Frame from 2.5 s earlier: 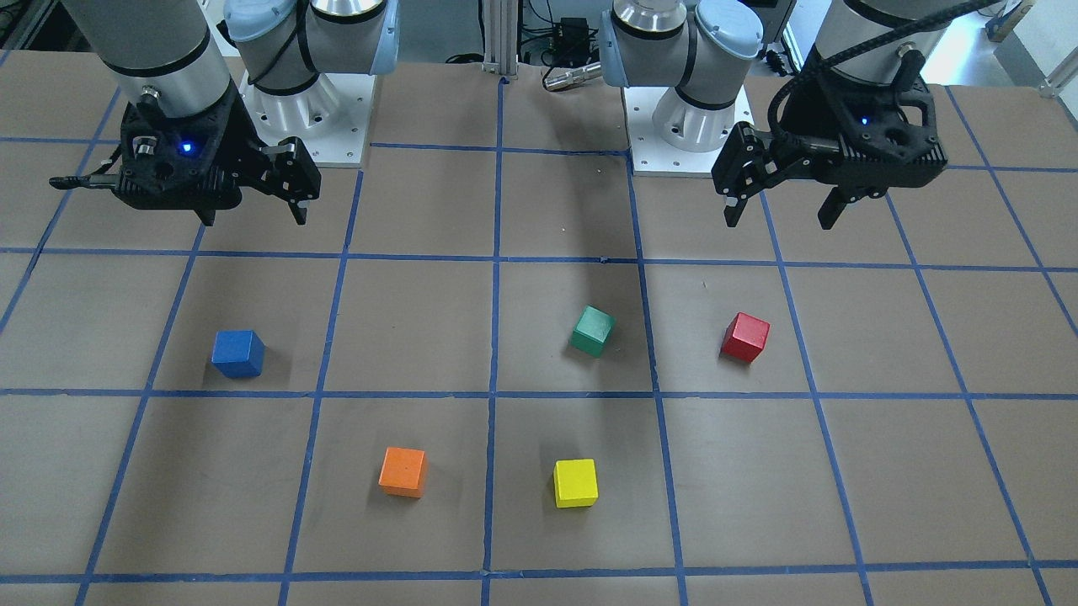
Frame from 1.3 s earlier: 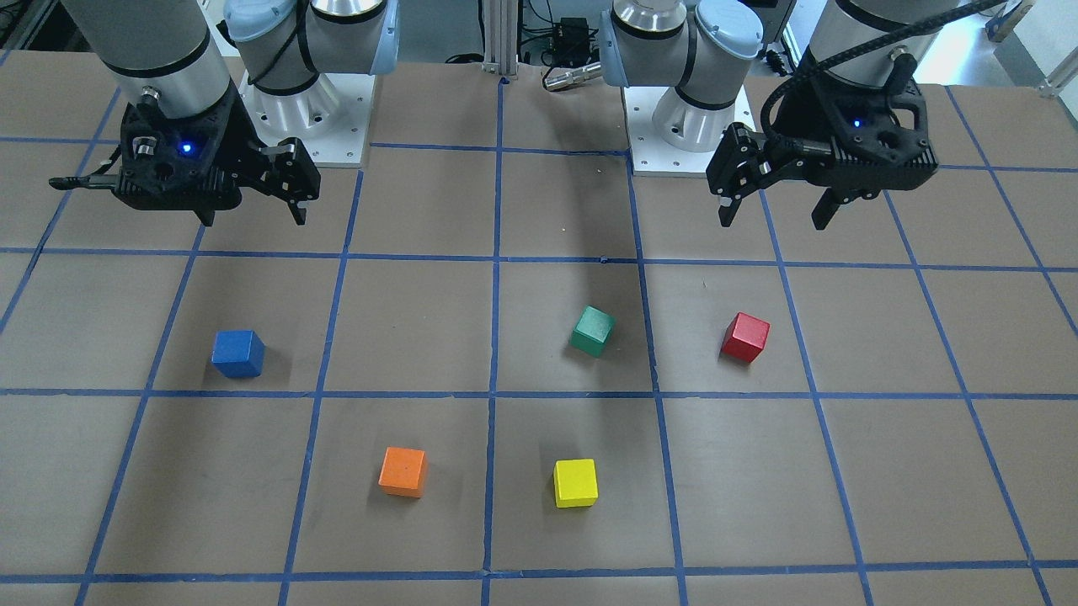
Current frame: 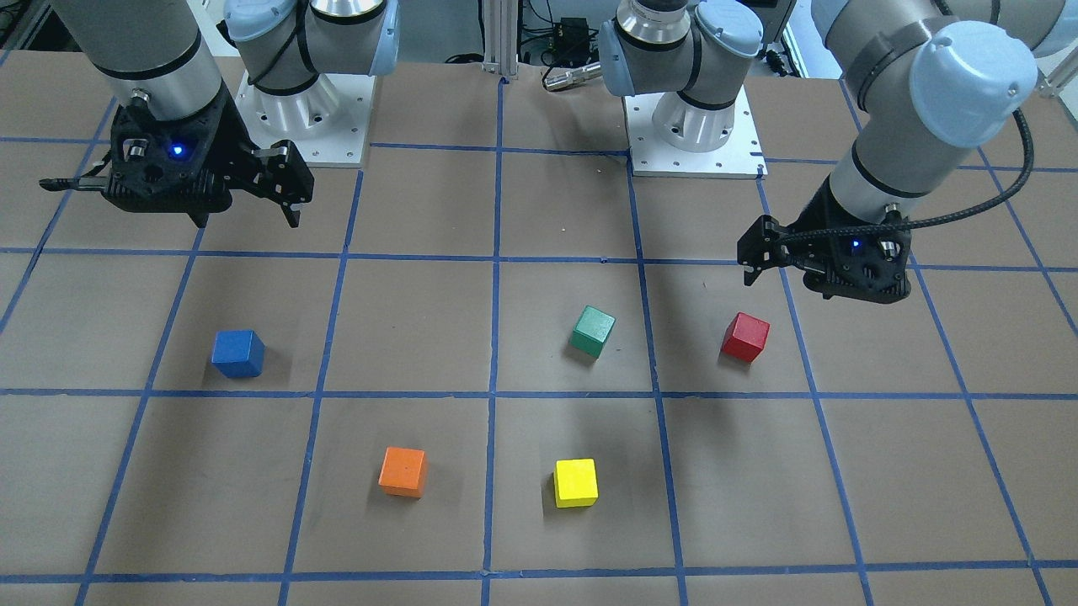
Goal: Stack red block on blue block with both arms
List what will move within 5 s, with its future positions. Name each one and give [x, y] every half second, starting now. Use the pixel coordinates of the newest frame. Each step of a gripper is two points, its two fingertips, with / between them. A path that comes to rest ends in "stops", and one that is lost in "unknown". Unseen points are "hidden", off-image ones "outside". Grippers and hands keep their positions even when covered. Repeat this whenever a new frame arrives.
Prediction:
red block: [744, 337] [744, 337] [744, 337] [744, 337] [739, 337] [653, 344] [567, 352] [522, 358] [508, 370] [494, 382] [490, 385]
robot's left gripper: [817, 293]/[744, 281] [785, 325]/[724, 311] [776, 336]/[720, 323] [771, 347]/[718, 332] [755, 348]/[722, 339] [675, 351]/[639, 345] [570, 355]/[531, 351] [532, 364]/[495, 361] [533, 379]/[474, 373] [599, 382]/[530, 377] [742, 309]/[660, 298]

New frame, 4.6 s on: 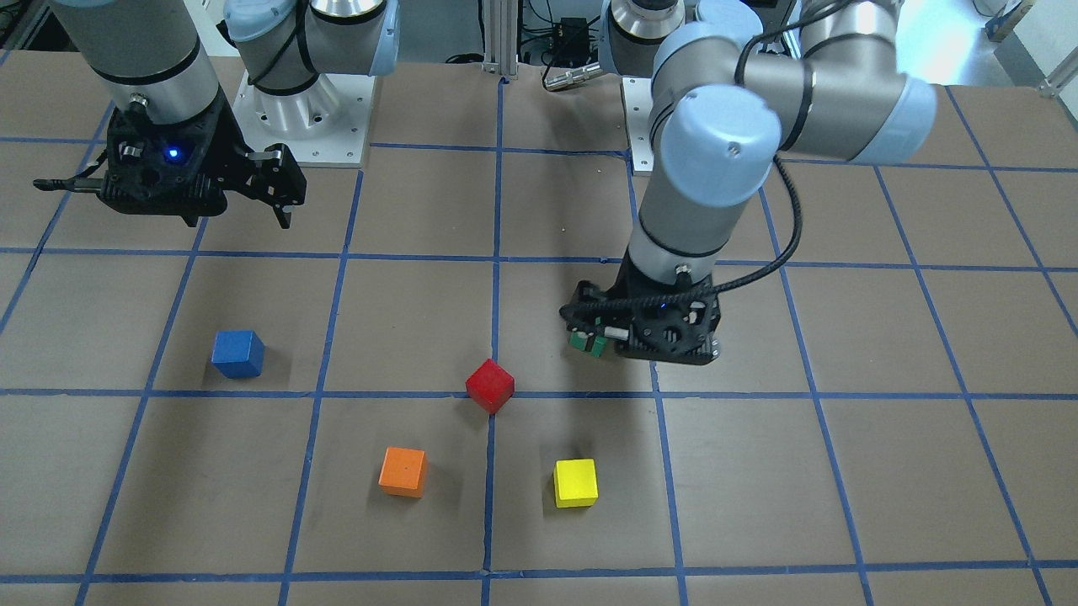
red block: [490, 385] [490, 385] [490, 385] [490, 385] [490, 385] [489, 387] [488, 389] [488, 390] [488, 390] [478, 384] [465, 377]
robot's left gripper: [641, 367]/[569, 361] [770, 283]/[683, 270] [791, 255]/[703, 239] [794, 253]/[705, 236] stops
robot's right gripper: [286, 223]/[201, 221] [297, 235]/[214, 234] [381, 283]/[306, 272] [457, 334]/[396, 307] [491, 366]/[437, 335] [507, 387]/[455, 357] [510, 396]/[459, 366] [509, 395]/[458, 365] [509, 397]/[461, 368] [512, 389]/[482, 372] [499, 380]/[467, 363]

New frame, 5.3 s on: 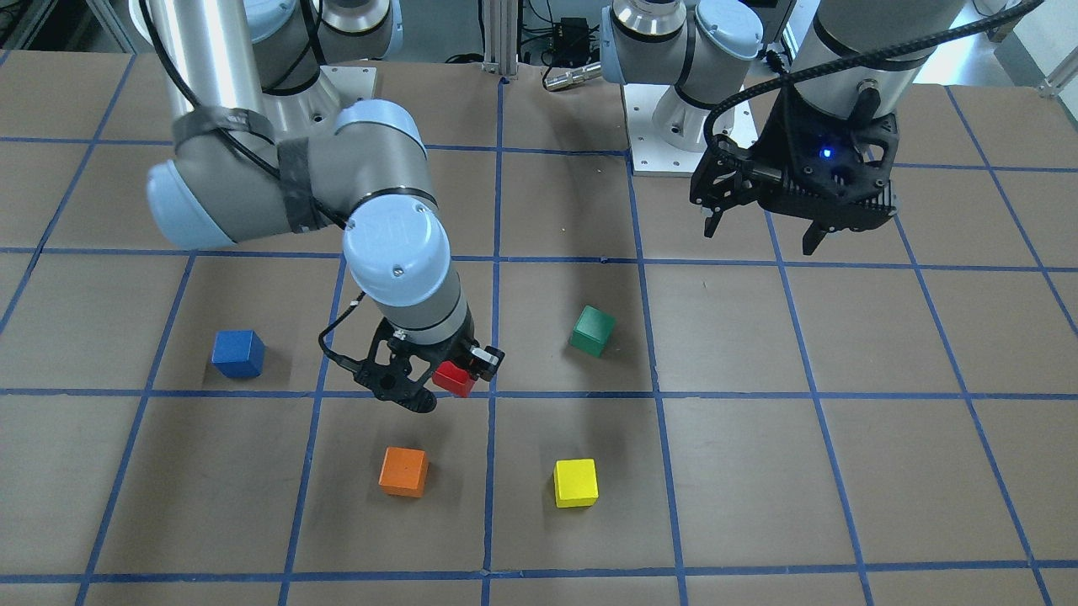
red block: [456, 372] [274, 333] [200, 320] [194, 324] [205, 332] [216, 338] [224, 335] stops
robot's right gripper: [441, 357]/[404, 342] [298, 322]/[253, 314] [213, 312]/[168, 310] [220, 323]/[178, 323] [231, 334]/[191, 335] [236, 332]/[196, 333] [243, 328]/[205, 330] [244, 328]/[205, 330] [244, 329]/[205, 330] [248, 327]/[188, 329] [226, 305]/[153, 306]

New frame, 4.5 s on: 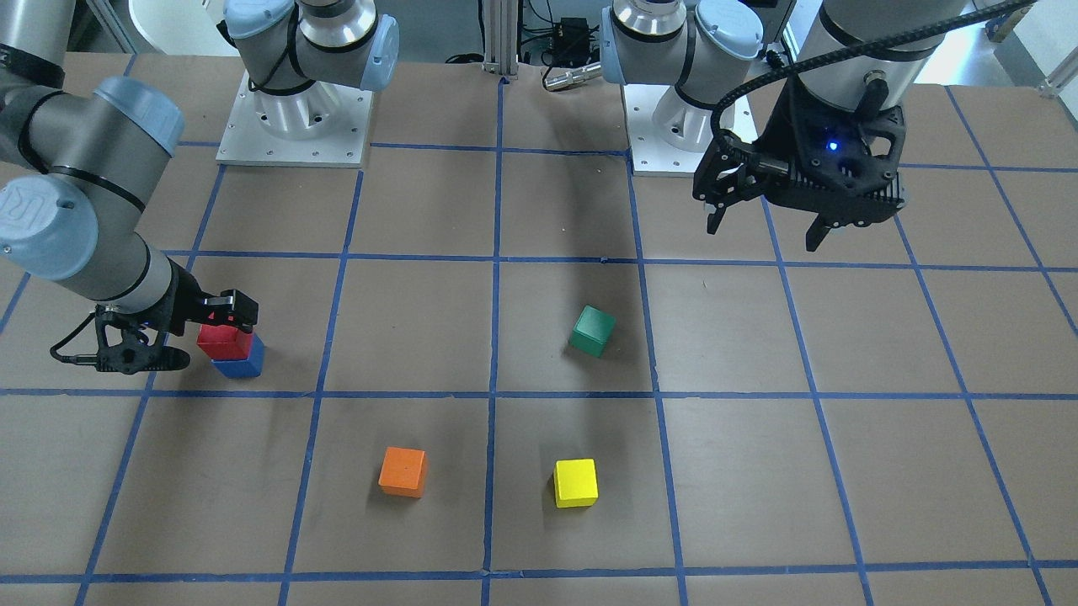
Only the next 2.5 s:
robot's right gripper: [248, 327]/[188, 329] [226, 304]/[153, 306] [220, 240]/[132, 243] [270, 212]/[180, 215] [302, 203]/[213, 210] [309, 199]/[222, 205]

